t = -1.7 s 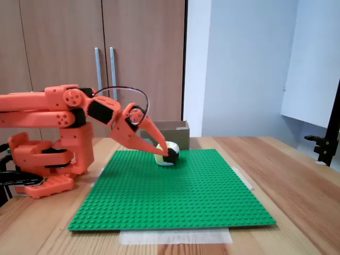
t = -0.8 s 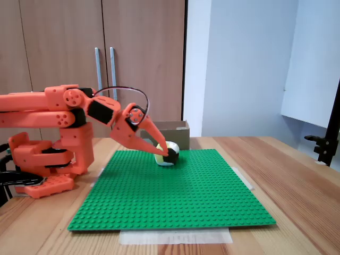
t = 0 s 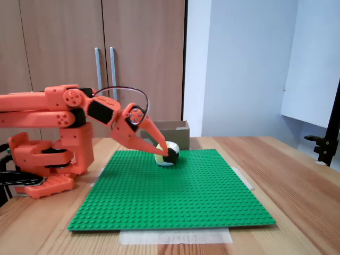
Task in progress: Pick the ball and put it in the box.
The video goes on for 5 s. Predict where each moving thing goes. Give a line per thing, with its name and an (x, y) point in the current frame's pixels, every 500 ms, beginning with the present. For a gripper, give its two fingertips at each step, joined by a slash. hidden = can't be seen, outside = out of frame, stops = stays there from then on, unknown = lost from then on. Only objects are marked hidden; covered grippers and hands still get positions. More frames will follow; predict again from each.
gripper: (165, 166)/(165, 166) (165, 166)/(165, 166) (165, 166)/(165, 166) (165, 166)/(165, 166) (165, 166)/(165, 166) (165, 162)/(165, 162) (174, 139)/(174, 139) (174, 129)/(174, 129) (170, 132)/(170, 132) (164, 137)/(181, 132) (156, 145)/(181, 140)

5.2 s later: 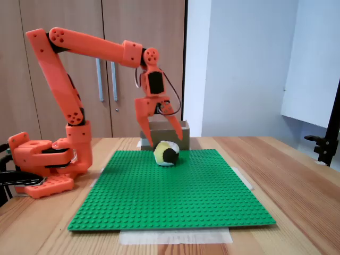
yellow, black and white soft ball: (167, 154) (167, 154) (167, 154) (169, 150) (173, 136) (172, 123) (167, 114) (162, 105) (164, 112) (165, 118) (165, 121)
gripper: (157, 146)/(181, 142) (161, 151)/(182, 146) (164, 155)/(180, 150) (169, 153)/(174, 151) (178, 131)/(180, 130) (176, 112)/(178, 111) (168, 102)/(170, 101) (163, 102)/(164, 101) (165, 109)/(166, 109) (165, 116)/(166, 115) (165, 118)/(166, 117)

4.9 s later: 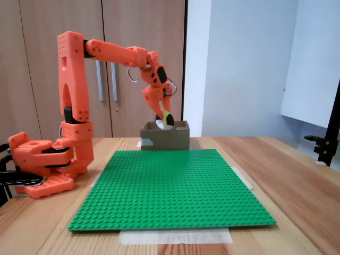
yellow, black and white soft ball: (165, 120) (164, 124) (165, 131) (166, 135) stops
gripper: (166, 117)/(167, 116) (165, 121)/(166, 120) (165, 123)/(168, 120) (164, 119)/(169, 114) (161, 104)/(166, 100) (164, 93)/(164, 93) (177, 96)/(177, 96) (186, 107)/(186, 107) (182, 120)/(182, 120) (176, 135)/(176, 135) (168, 154)/(168, 154)

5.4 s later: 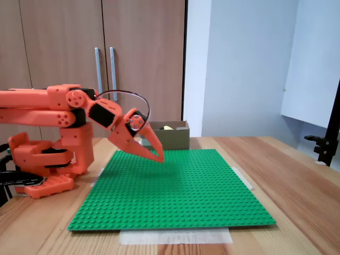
gripper: (165, 160)/(165, 160) (163, 165)/(163, 165) (161, 168)/(161, 168) stops

